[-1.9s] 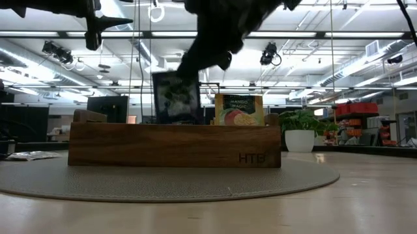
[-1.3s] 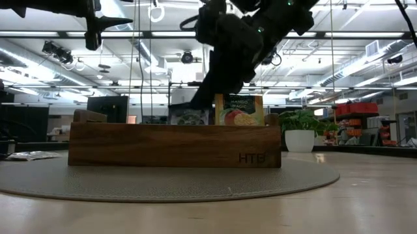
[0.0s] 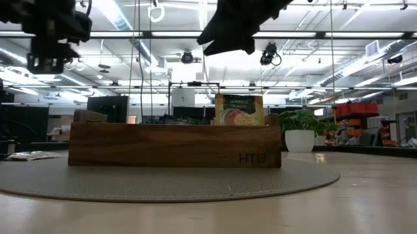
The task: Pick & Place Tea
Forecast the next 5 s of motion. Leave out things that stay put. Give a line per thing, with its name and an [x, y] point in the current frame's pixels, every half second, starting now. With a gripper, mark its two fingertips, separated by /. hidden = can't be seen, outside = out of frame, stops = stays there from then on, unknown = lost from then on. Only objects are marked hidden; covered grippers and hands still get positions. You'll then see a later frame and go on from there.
dark purple tea packet: hidden hidden hidden hidden hidden hidden hidden hidden hidden [128, 36] [179, 5]
robot's left gripper: [77, 57]/[81, 35] [30, 89]/[28, 67] outside outside outside outside outside outside [10, 62]/[10, 62] [99, 26]/[99, 26] [158, 3]/[158, 3]
robot's right gripper: [198, 43]/[205, 54] [202, 44]/[208, 53] [204, 45]/[210, 55] [204, 44]/[210, 54] [204, 44]/[210, 55] [205, 46]/[210, 55] [206, 48]/[212, 57] [206, 45]/[211, 57] [197, 16]/[200, 37] outside/[191, 13] outside/[198, 11]

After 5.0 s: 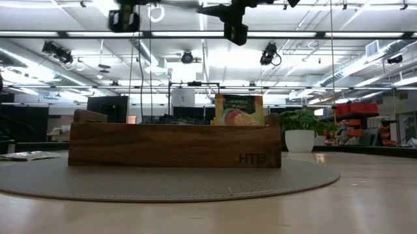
dark purple tea packet: [179, 5] [190, 1] [197, 0] [197, 0] hidden hidden hidden hidden hidden hidden hidden
robot's left gripper: [158, 3]/[158, 3] outside outside outside outside outside outside outside outside outside outside
robot's right gripper: outside/[198, 11] outside/[206, 15] outside [207, 9]/[207, 9] outside outside outside outside outside outside outside

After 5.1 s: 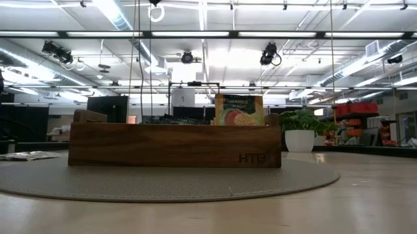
dark purple tea packet: hidden hidden hidden hidden [199, 0] [197, 47] [189, 76] [188, 103] [183, 122] [180, 127] [181, 127]
robot's left gripper: outside outside outside [173, 14]/outside outside outside outside outside outside outside outside
robot's right gripper: outside outside outside outside outside [196, 35]/[196, 35] [179, 68]/[179, 68] [183, 87]/[183, 87] [179, 106]/[179, 106] [180, 106]/[183, 109] [181, 64]/[186, 77]

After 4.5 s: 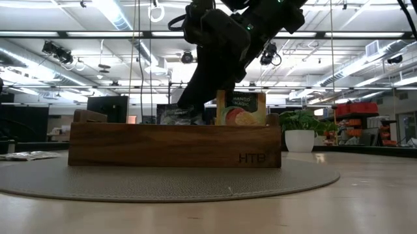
dark purple tea packet: hidden hidden hidden hidden hidden hidden hidden hidden hidden [77, 45] [160, 39]
robot's left gripper: outside outside outside outside outside outside outside outside outside [84, 58]/[84, 57] [148, 53]/[148, 53]
robot's right gripper: [180, 106]/[183, 109] [181, 64]/[186, 77] [199, 14]/[204, 32] [205, 13]/[209, 29] [208, 19]/[211, 34] [213, 27]/[216, 41] [215, 31]/[219, 44] [217, 33]/[220, 46] [216, 34]/[219, 46] [197, 1]/[201, 20] outside/[200, 19]

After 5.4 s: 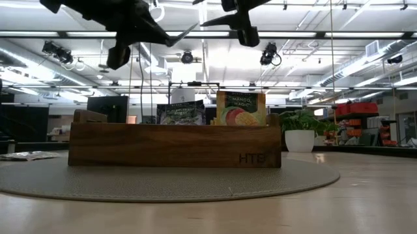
dark purple tea packet: [182, 35] [185, 36] [186, 36] [192, 20] [200, 21] [191, 51] [184, 79] [188, 117] [185, 121] stops
robot's left gripper: [171, 43]/[171, 43] [175, 44]/[175, 43] [177, 43]/[177, 43] [177, 33]/[178, 26] [149, 25]/[150, 14] [133, 13]/[134, 3] [132, 15]/[133, 5] [132, 17]/[133, 7] [131, 19]/[132, 9] [131, 20]/[132, 10] [128, 27]/[130, 17]
robot's right gripper: [194, 3]/[201, 25] [196, 13]/[203, 33] [192, 24]/[197, 34] [200, 15]/[200, 15] [210, 4]/[210, 5] [194, 33]/[194, 33] [186, 60]/[186, 60] [191, 101]/[191, 101] [189, 104]/[189, 105] [187, 94]/[187, 100] [182, 67]/[187, 78]

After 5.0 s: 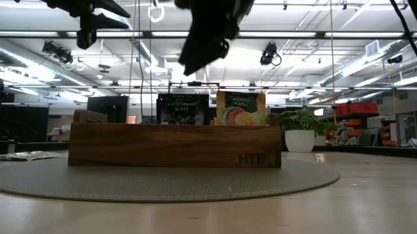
pale tea packet: hidden hidden hidden hidden hidden hidden hidden [154, 112] [164, 66] [162, 10] hidden
robot's left gripper: [128, 27]/[130, 17] [129, 47]/[132, 39] [121, 78]/[126, 72] [122, 115]/[128, 110] [116, 147]/[130, 138] [118, 154]/[128, 149] [128, 151]/[129, 151] [141, 127]/[141, 127] [155, 62]/[155, 62] [150, 8]/[150, 7] outside
robot's right gripper: [182, 67]/[187, 78] [171, 7]/[178, 28] outside outside outside outside outside outside outside/[195, 2] outside outside

